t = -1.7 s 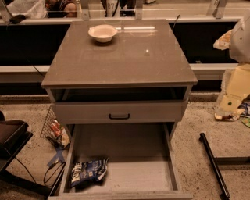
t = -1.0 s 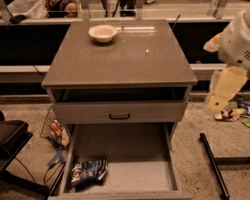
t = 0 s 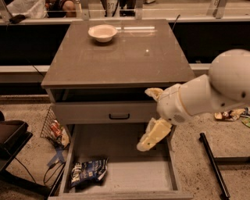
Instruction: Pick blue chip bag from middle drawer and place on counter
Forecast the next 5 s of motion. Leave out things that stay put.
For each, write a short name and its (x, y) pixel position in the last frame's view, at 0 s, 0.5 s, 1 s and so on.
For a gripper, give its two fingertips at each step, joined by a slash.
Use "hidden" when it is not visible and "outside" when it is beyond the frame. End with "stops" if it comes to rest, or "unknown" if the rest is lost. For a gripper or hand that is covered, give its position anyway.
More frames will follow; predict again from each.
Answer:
robot gripper: (139, 148)/(146, 91) (134, 143)/(143, 87) (120, 145)/(132, 91) (101, 168)/(111, 119) (94, 177)/(103, 130) (92, 179)/(100, 134) (89, 181)/(98, 138) (91, 181)/(99, 141) (91, 179)/(97, 147) (90, 176)/(94, 154) (89, 172)/(91, 161)

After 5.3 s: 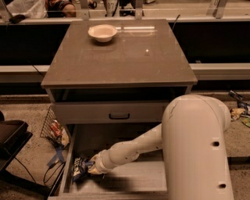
blue chip bag: (88, 168) (85, 163) (84, 154) (88, 136) (85, 111) (78, 82) (73, 56) (75, 54) (80, 55) (80, 57) (81, 60)
robot gripper: (89, 171)/(90, 160) (86, 164)/(88, 154) (86, 154)/(88, 144) (89, 136)/(93, 125) (86, 111)/(91, 100) (80, 82)/(85, 72) (73, 56)/(79, 46) (76, 54)/(80, 44) (81, 56)/(82, 44) (80, 59)/(81, 43) (79, 62)/(81, 42)

